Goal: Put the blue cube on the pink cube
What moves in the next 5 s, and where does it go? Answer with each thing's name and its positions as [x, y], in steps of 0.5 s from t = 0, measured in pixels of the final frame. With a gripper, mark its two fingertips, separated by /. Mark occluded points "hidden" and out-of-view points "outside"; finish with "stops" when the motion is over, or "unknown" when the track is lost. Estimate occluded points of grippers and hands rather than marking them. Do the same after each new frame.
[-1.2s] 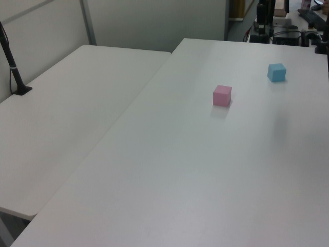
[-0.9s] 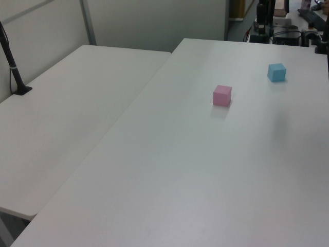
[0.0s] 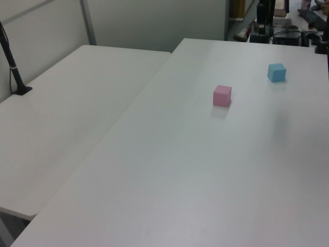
blue cube: [277, 73] [277, 73] [277, 73] [277, 73] [277, 73] [276, 71] [249, 70] [231, 77] [228, 82] [226, 83] [223, 84]
gripper: [266, 26]/[262, 35] [275, 23]/[274, 30] [275, 34]/[274, 43] [276, 53]/[279, 62] [274, 65]/[278, 75] [275, 69]/[278, 75] [248, 57]/[247, 63] [231, 74]/[228, 80] [229, 76]/[227, 82] [226, 77]/[223, 84] [225, 76]/[221, 84]

